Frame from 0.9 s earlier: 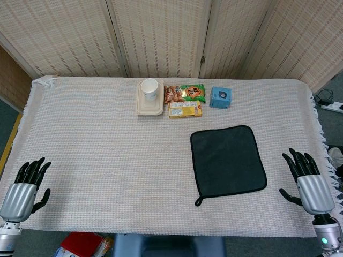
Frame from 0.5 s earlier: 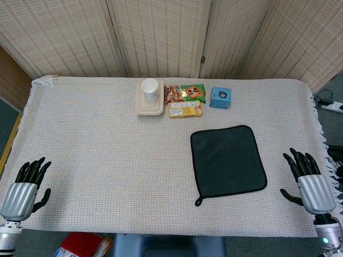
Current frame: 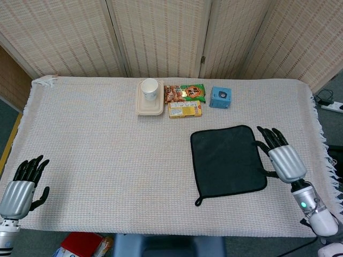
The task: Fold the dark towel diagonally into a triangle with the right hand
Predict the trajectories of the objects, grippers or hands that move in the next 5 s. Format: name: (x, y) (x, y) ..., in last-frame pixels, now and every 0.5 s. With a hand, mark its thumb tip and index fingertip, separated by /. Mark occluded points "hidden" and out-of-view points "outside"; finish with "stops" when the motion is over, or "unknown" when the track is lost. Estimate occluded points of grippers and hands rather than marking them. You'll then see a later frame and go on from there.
dark towel with yellow underside: (228, 162) (228, 162) (228, 162) (228, 162) (228, 162) (228, 162) (228, 162) (229, 163) (233, 166) (237, 168) (239, 169)
left robot hand: (48, 187)/(49, 160) (44, 186)/(44, 159) (40, 185)/(39, 157) (39, 184)/(38, 156) (37, 183)/(36, 156) (36, 182)/(34, 155) (37, 182)/(35, 155) (39, 184)/(38, 157) (46, 186)/(46, 159) (49, 187)/(51, 161) (52, 188)/(54, 161)
right robot hand: (258, 169)/(253, 142) (208, 127)/(205, 106) (194, 129)/(190, 110) (192, 131)/(188, 114) (189, 133)/(185, 116) (191, 134)/(185, 117) (193, 135)/(188, 117) (202, 141)/(195, 122) (231, 164)/(222, 143) (247, 177)/(238, 156) (258, 183)/(249, 161)

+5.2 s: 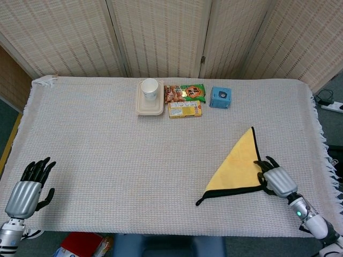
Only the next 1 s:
right robot hand: (263, 185)/(254, 162) (265, 187)/(260, 179) (272, 187)/(264, 165)

